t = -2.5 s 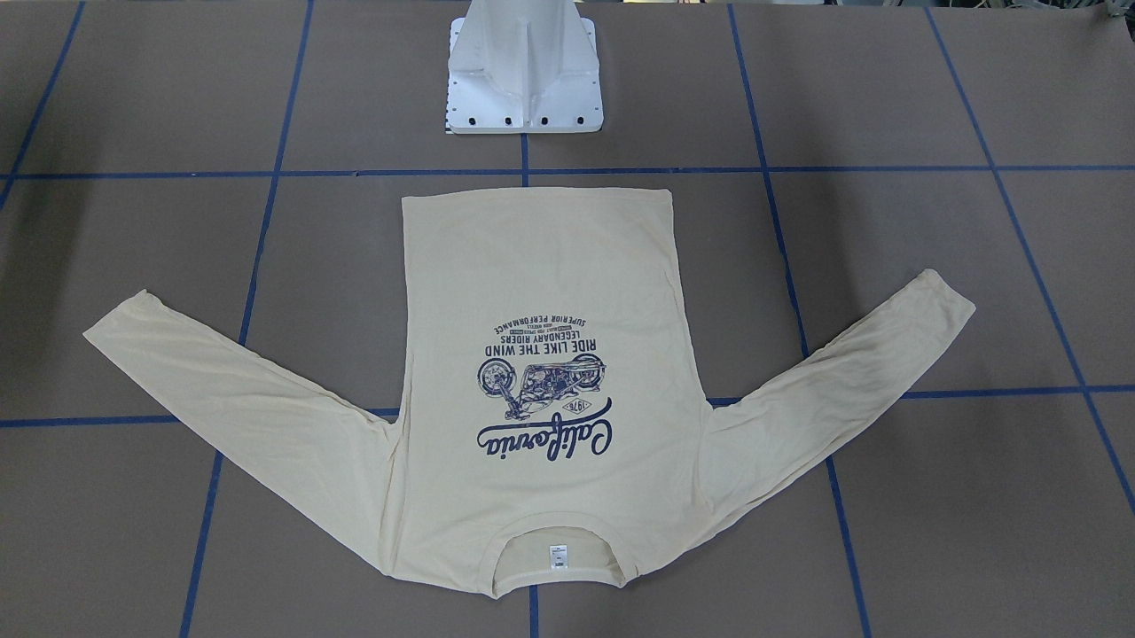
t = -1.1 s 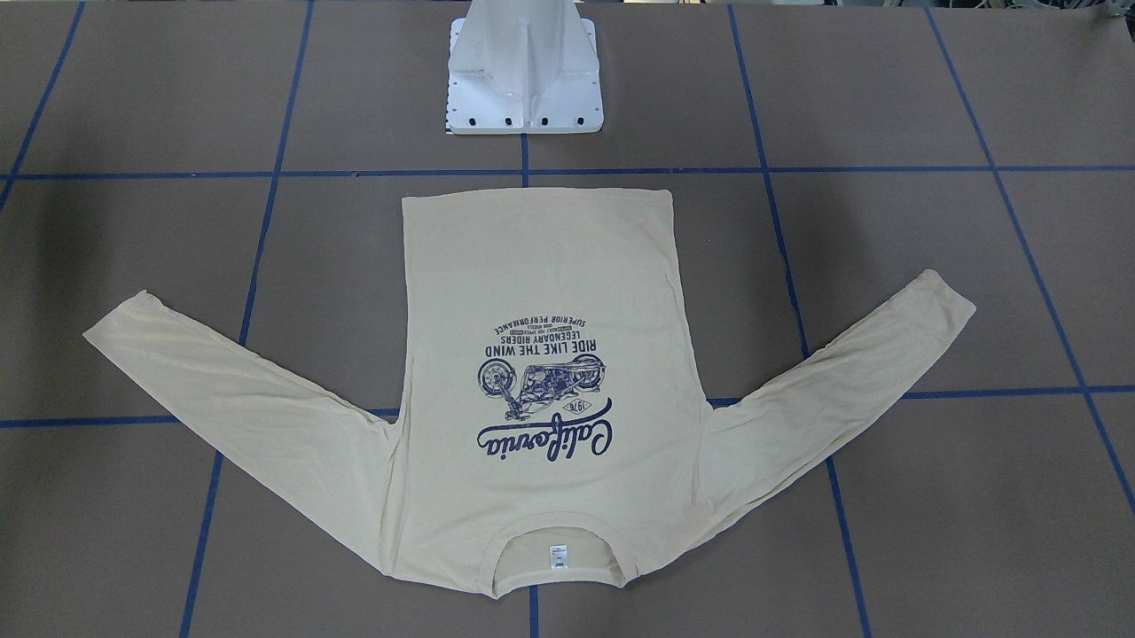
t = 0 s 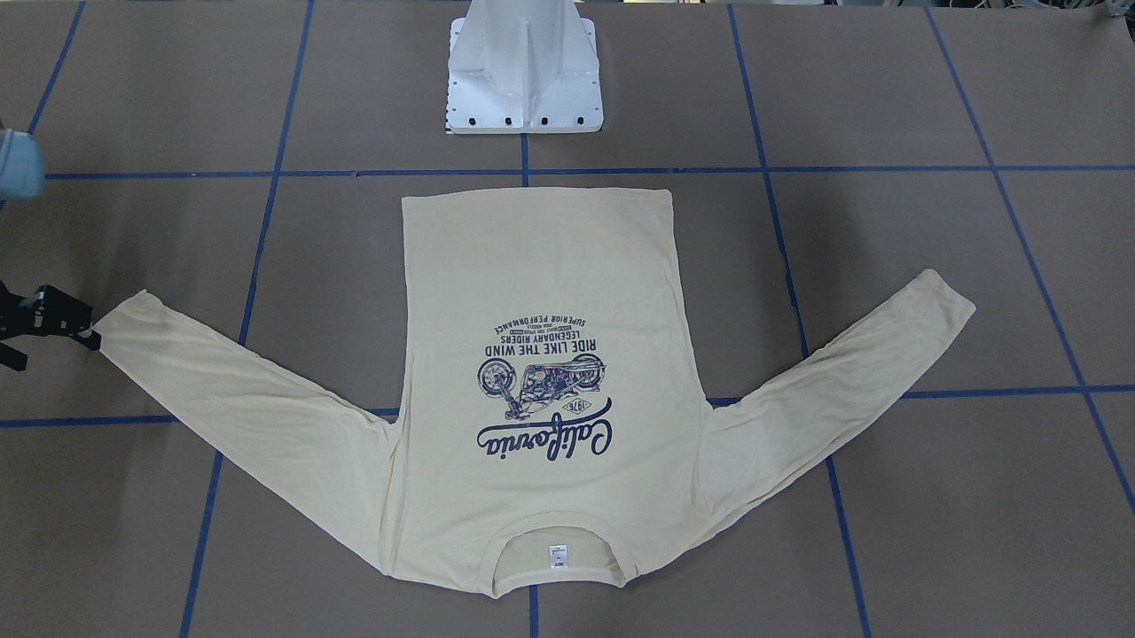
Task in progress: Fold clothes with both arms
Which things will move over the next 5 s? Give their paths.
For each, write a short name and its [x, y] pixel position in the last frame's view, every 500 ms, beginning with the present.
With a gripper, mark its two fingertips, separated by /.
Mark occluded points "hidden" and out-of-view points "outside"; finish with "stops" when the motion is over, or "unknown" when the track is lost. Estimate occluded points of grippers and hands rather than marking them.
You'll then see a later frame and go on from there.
cream long-sleeve printed shirt: [536, 397] [536, 397] [536, 397] [536, 397] [536, 397] [536, 397] [536, 397] [537, 397] [540, 398] [549, 400] [559, 401]
robot's right gripper: [100, 346]/[32, 365] [130, 330]/[64, 349] [144, 324]/[79, 342] [140, 320]/[75, 337] [140, 319]/[77, 335] [140, 320]/[83, 335] [135, 323]/[97, 333] [126, 328]/[118, 330] [138, 321]/[136, 322] [196, 334]/[194, 334] [296, 402]/[294, 402]

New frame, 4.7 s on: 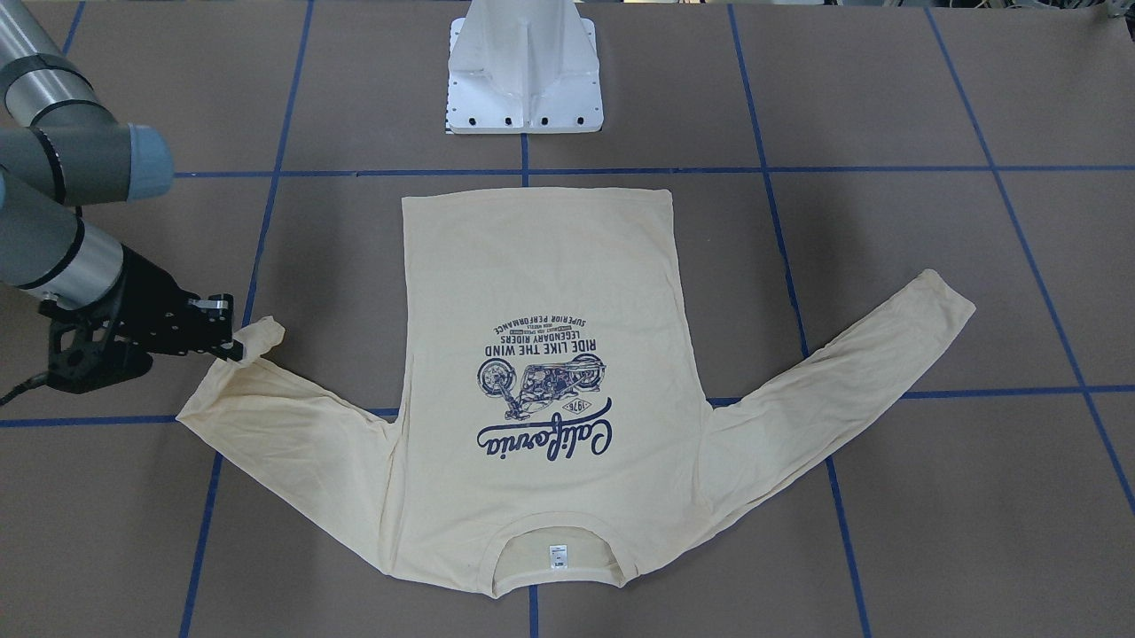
cream long-sleeve printed shirt: [551, 401] [563, 401] [573, 402] [577, 402] stops
robot's left gripper: outside outside outside outside outside outside outside outside outside [1129, 305]/[1075, 305] [1006, 293]/[962, 303]
robot's right gripper: [235, 354]/[233, 354] [322, 425]/[320, 425] [412, 457]/[410, 458] [531, 458]/[529, 458] [615, 458]/[613, 460] [635, 454]/[633, 455] [643, 447]/[638, 449] [680, 433]/[617, 453] [657, 423]/[579, 441] [536, 396]/[458, 406] [403, 368]/[324, 376]

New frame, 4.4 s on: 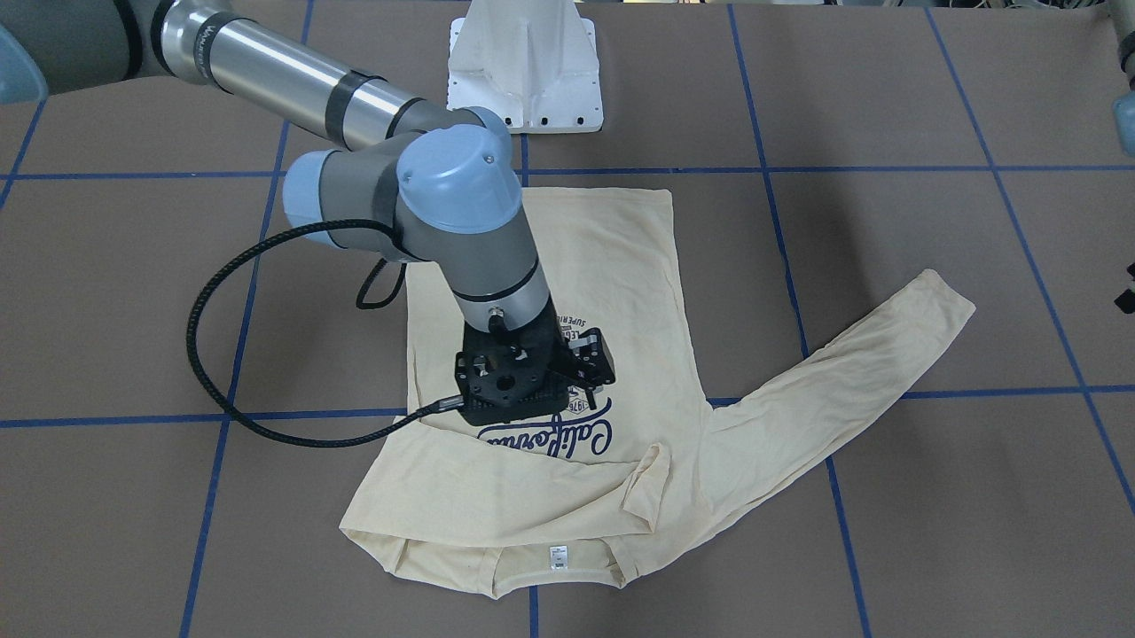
robot's left gripper: outside/[1100, 308] [1028, 294]/[982, 303] [972, 285]/[930, 299] [976, 286]/[934, 301] [967, 289]/[929, 303] [960, 292]/[928, 303] [944, 296]/[931, 300] [915, 283]/[914, 284] [928, 311]/[927, 311] [903, 335]/[903, 336] [766, 293]/[765, 294]
robot's right gripper: [566, 402]/[487, 413] [425, 372]/[346, 380] [360, 353]/[281, 361] [357, 349]/[277, 357] [356, 348]/[277, 357] [355, 349]/[275, 357] [350, 348]/[270, 356] [340, 343]/[261, 351] [311, 342]/[232, 347] [251, 338]/[172, 339] [238, 338]/[160, 338]

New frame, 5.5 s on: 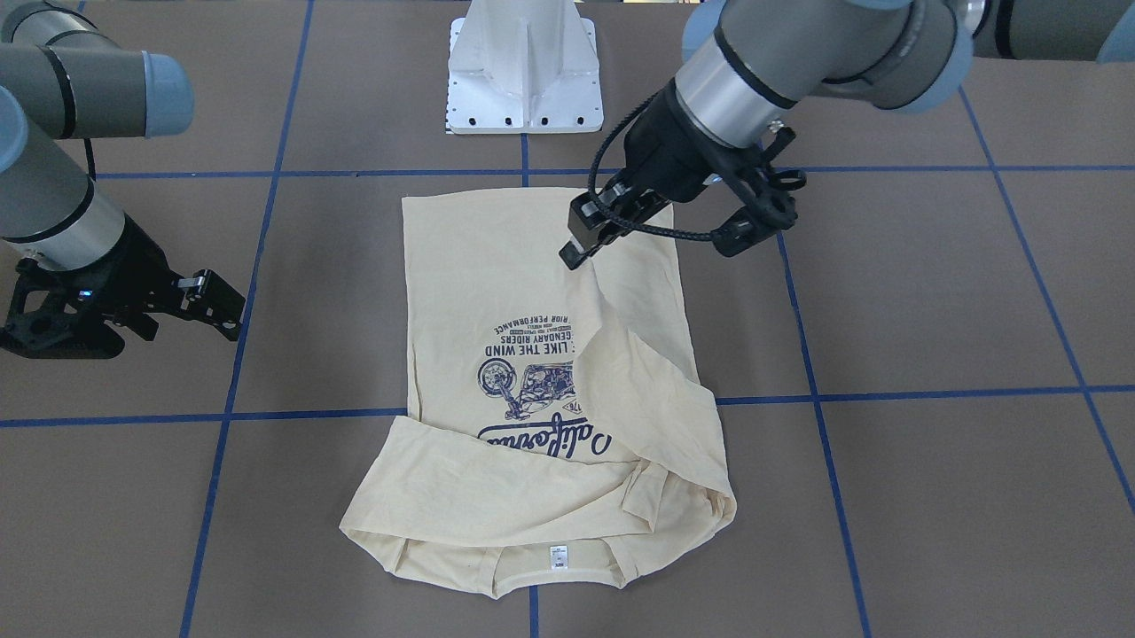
robot's left gripper: [578, 262]/[577, 263] [504, 334]/[502, 335] [461, 372]/[460, 373] [447, 372]/[434, 380] [462, 354]/[415, 374] [520, 316]/[472, 332] [617, 242]/[572, 248] [647, 195]/[604, 193] stops
robot's right gripper: [236, 336]/[158, 336] [234, 332]/[157, 332] [233, 333]/[157, 333] [233, 334]/[156, 334] [236, 333]/[160, 333] [292, 304]/[220, 306] [400, 257]/[337, 258] [449, 221]/[392, 222] [446, 215]/[390, 215] stops

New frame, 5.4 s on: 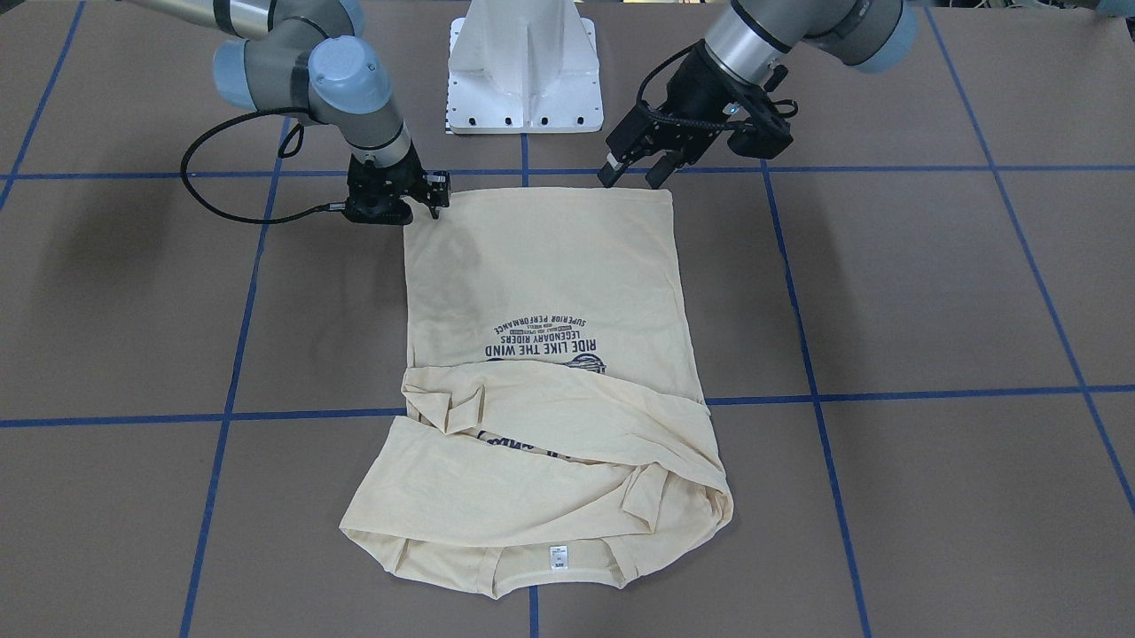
robot's left gripper: [648, 187]/[604, 185] [648, 185]/[604, 183] [649, 185]/[605, 182] [657, 186]/[615, 185] [666, 173]/[622, 182] [668, 165]/[624, 179] [673, 179]/[631, 194] [672, 188]/[636, 201] [671, 192]/[640, 204] [668, 195]/[639, 205] [663, 196]/[637, 206]
robot's right gripper: [438, 216]/[395, 214] [432, 213]/[404, 212] [419, 205]/[418, 205] [423, 196]/[422, 196] stops

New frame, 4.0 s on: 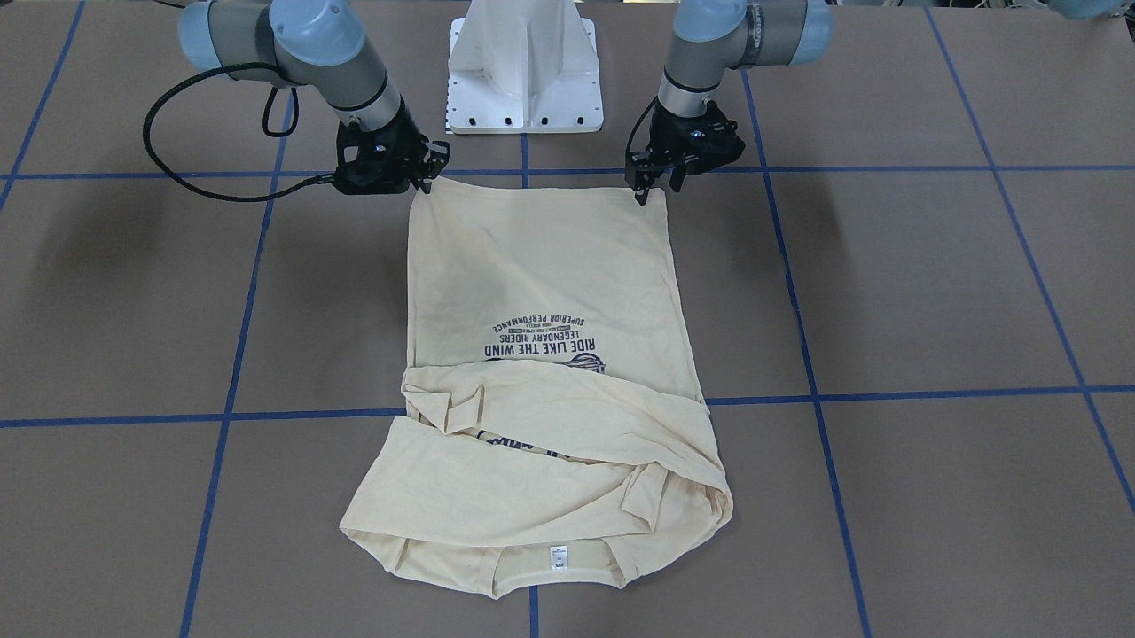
cream long-sleeve printed shirt: [541, 406] [541, 405] [541, 404] [537, 395] [530, 377] [523, 360] [522, 366] [521, 372] [520, 378] [519, 398] [518, 417]
robot's left gripper: [671, 192]/[640, 204] [668, 194]/[639, 205] [663, 196]/[637, 206] [649, 201]/[648, 202] [648, 197]/[647, 198] [645, 160]/[644, 160] [632, 129]/[630, 130] [626, 146]/[625, 146] [658, 204]/[656, 204] [696, 290]/[695, 290] [714, 367]/[712, 368]
robot's right gripper: [428, 191]/[426, 191] [428, 191]/[426, 191] [428, 191]/[426, 191] [426, 192]/[425, 192] [420, 181]/[419, 181] [403, 152]/[401, 152] [407, 134]/[405, 134] [392, 175]/[391, 175] [375, 237]/[374, 237] [326, 295]/[325, 295] [332, 383]/[331, 383]

